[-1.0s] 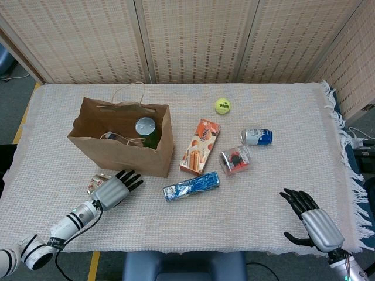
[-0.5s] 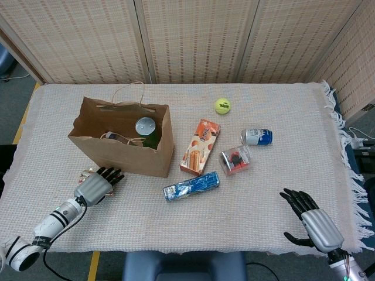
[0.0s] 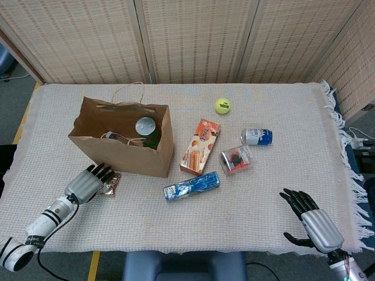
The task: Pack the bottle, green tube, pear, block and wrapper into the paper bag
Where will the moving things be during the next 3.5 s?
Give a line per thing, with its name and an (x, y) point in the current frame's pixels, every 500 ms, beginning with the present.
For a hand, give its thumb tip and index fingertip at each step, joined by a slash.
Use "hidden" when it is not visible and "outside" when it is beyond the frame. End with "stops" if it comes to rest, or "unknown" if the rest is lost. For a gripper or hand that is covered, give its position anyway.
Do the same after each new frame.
shiny foil wrapper: (104, 183) (96, 183) (83, 180) (36, 158) (53, 127) (107, 114) (132, 122) (127, 129)
left robot hand: (103, 188)/(114, 173) (105, 187)/(112, 175) (90, 184)/(95, 172) (35, 154)/(32, 139) (50, 124)/(44, 104) (105, 110)/(103, 88) (126, 126)/(121, 91) (110, 133)/(103, 97)

